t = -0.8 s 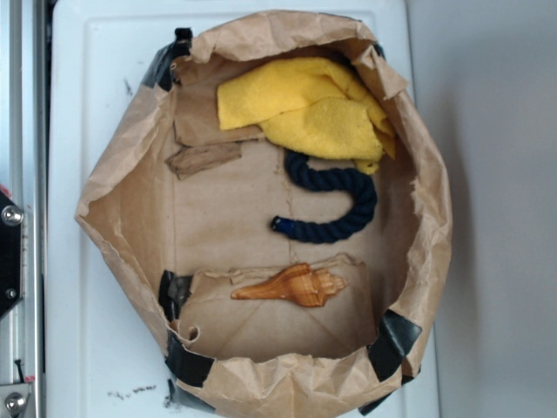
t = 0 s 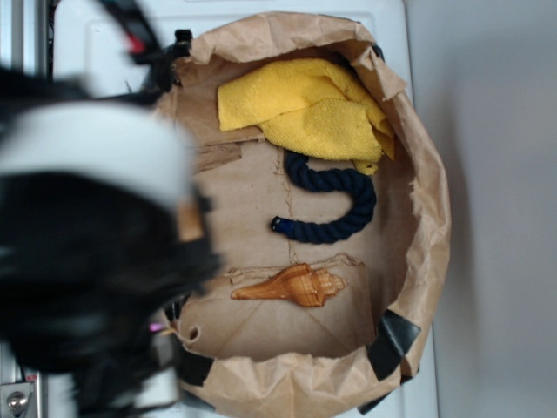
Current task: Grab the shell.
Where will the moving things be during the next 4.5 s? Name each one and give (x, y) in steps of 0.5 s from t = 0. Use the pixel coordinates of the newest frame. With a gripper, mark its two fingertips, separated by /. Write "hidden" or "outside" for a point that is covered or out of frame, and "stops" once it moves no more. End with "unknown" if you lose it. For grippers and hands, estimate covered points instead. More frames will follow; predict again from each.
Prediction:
orange spiral seashell: (295, 286) (295, 286) (295, 286) (295, 286) (295, 286) hidden hidden hidden hidden (285, 259)
black robot gripper: (109, 222)/(104, 309) (201, 189)/(198, 275) (257, 183)/(254, 267) (257, 217)/(252, 298) (257, 250)/(251, 329) (273, 256)/(267, 322) (289, 261)/(282, 314) (302, 263)/(296, 306) (302, 249)/(298, 293) (303, 234)/(301, 281)

